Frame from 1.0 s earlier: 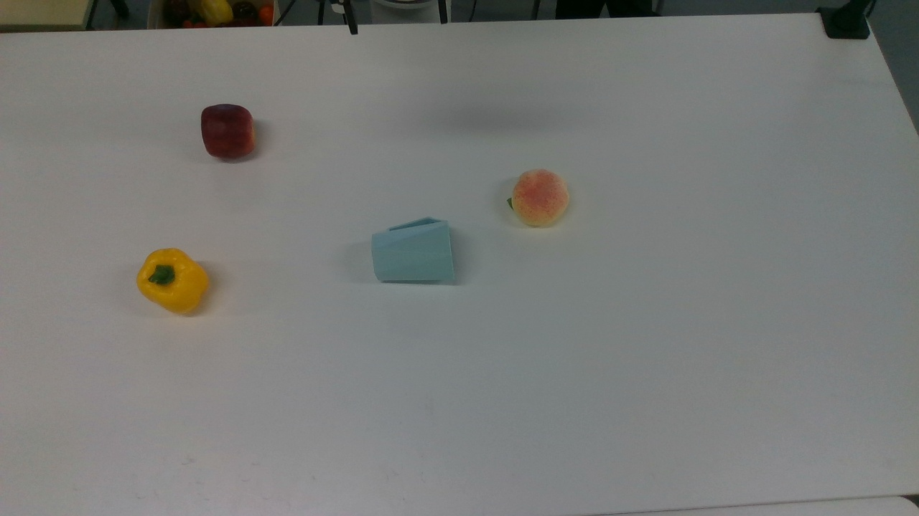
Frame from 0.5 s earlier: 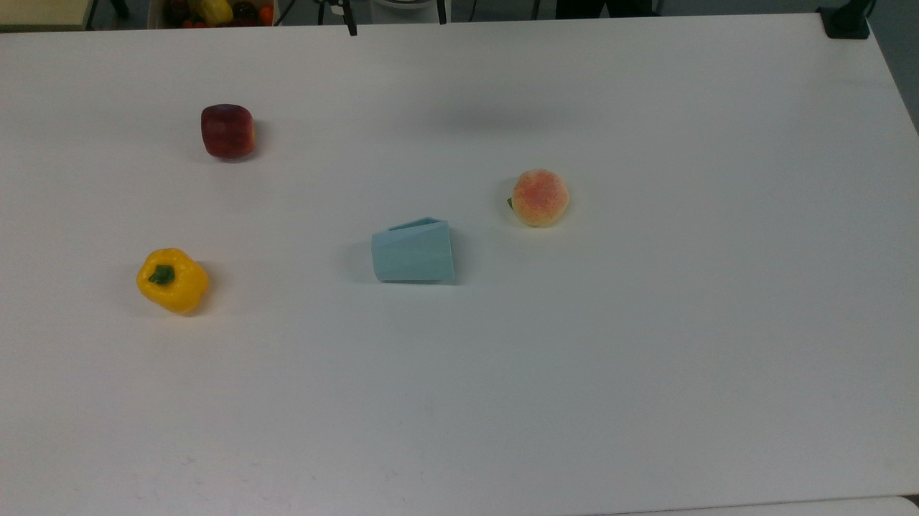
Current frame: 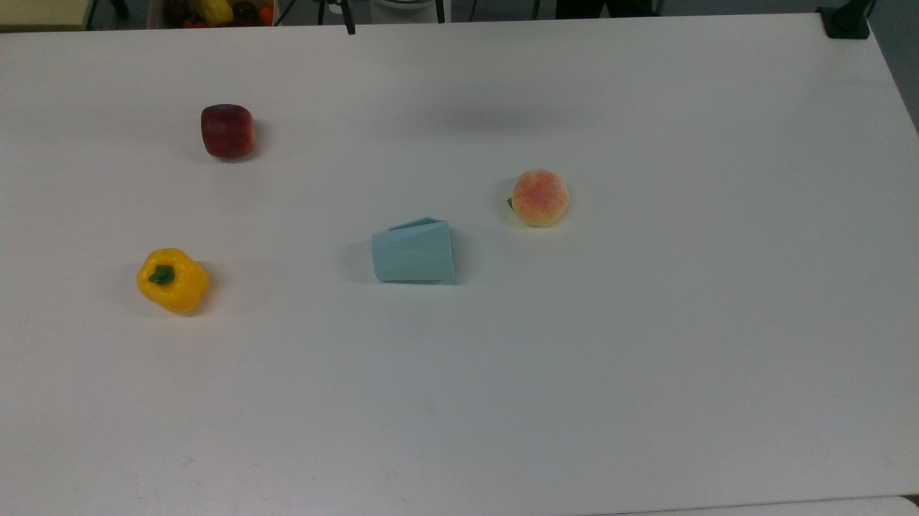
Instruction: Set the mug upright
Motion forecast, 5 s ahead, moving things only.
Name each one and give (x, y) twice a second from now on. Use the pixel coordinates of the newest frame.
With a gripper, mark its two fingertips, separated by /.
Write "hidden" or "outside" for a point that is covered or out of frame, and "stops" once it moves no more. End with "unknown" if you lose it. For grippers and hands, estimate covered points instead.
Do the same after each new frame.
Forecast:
gripper: (356, 29)/(437, 20) (364, 32)/(444, 22) (392, 63)/(470, 61) (406, 97)/(480, 110) (424, 149)/(491, 172) (439, 191)/(499, 214) (431, 216)/(487, 237) (402, 223)/(457, 245) (378, 229)/(427, 249) (378, 235)/(395, 242) (374, 230)/(379, 233)

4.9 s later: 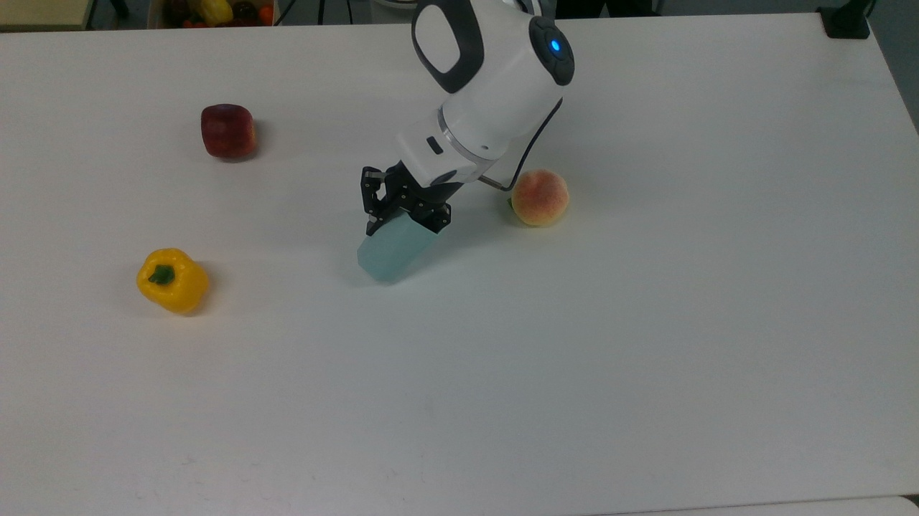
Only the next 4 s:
light blue faceted mug: (398, 244) (410, 221) (390, 188) stops
gripper: (370, 232)/(377, 235) (383, 212)/(389, 214) (358, 192)/(365, 191) (359, 193)/(365, 192) (358, 195)/(379, 190) (343, 191)/(406, 177) (340, 90)/(415, 90) (400, 19)/(478, 28) (377, 26)/(457, 19)

